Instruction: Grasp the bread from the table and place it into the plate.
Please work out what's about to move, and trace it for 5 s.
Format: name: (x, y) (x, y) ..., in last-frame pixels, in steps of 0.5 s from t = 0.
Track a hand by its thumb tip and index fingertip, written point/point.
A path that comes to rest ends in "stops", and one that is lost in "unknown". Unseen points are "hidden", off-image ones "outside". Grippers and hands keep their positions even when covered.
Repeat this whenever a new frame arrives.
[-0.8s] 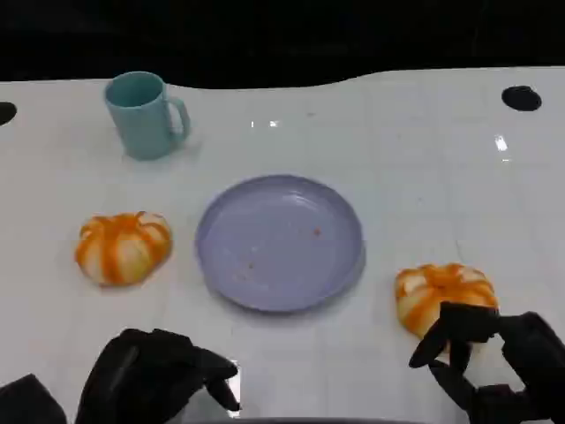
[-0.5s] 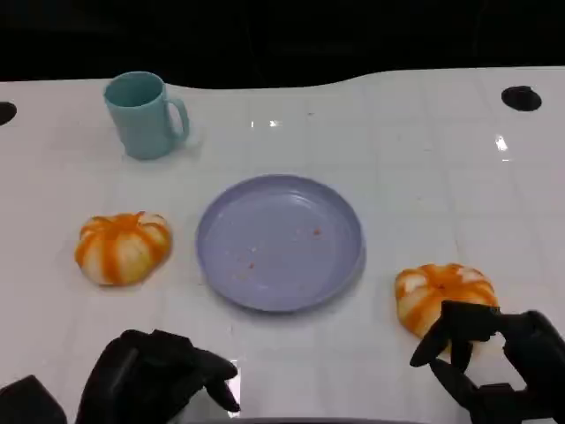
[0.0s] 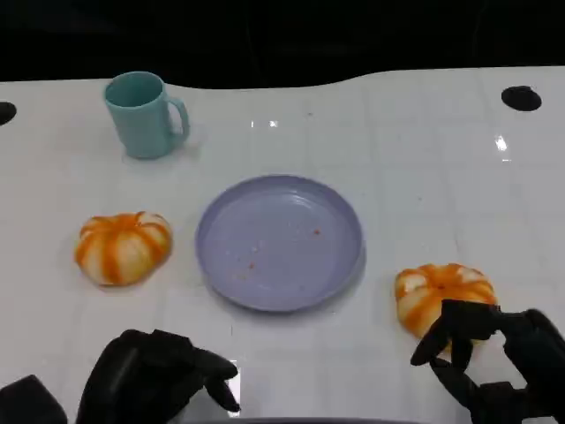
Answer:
orange-striped bread roll: (446, 307) (446, 307) (446, 307) (446, 307) (446, 307) (446, 307) (444, 305) (441, 301) (440, 286) (440, 266) (429, 243)
left robot hand: (237, 410)/(236, 372) (237, 409)/(236, 371) (241, 408)/(239, 370) (244, 406)/(242, 368) (247, 404)/(246, 366) (249, 403)/(247, 364) (249, 404)/(248, 365) stops
right robot hand: (432, 360)/(413, 362) (432, 351)/(403, 319) (451, 359)/(414, 298) (470, 367)/(424, 277) (463, 353)/(419, 271) (449, 344)/(407, 267) (438, 340)/(401, 273) (429, 328)/(400, 278) (425, 309)/(403, 268) (423, 289)/(409, 251) (412, 267)/(403, 231)

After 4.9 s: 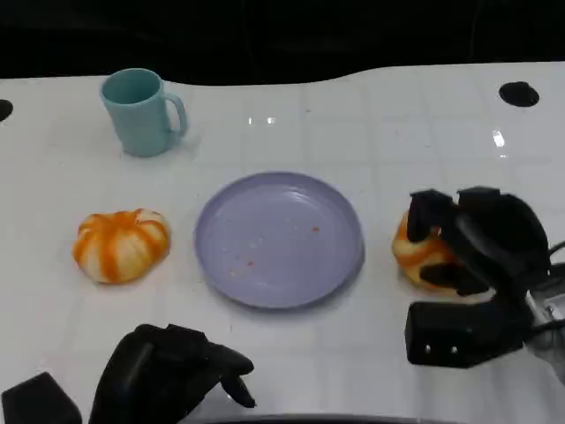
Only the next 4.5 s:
orange-striped bread roll: (440, 250) (385, 215) (329, 203) (293, 212) (272, 226) (254, 242) stops
right robot hand: (422, 273)/(413, 238) (370, 245)/(361, 206) (318, 234)/(308, 195) (294, 242)/(271, 188) (302, 253)/(274, 185) (316, 265)/(285, 185) (373, 307)/(343, 265) (421, 342)/(394, 338) (435, 356)/(410, 361) (434, 352)/(410, 357)

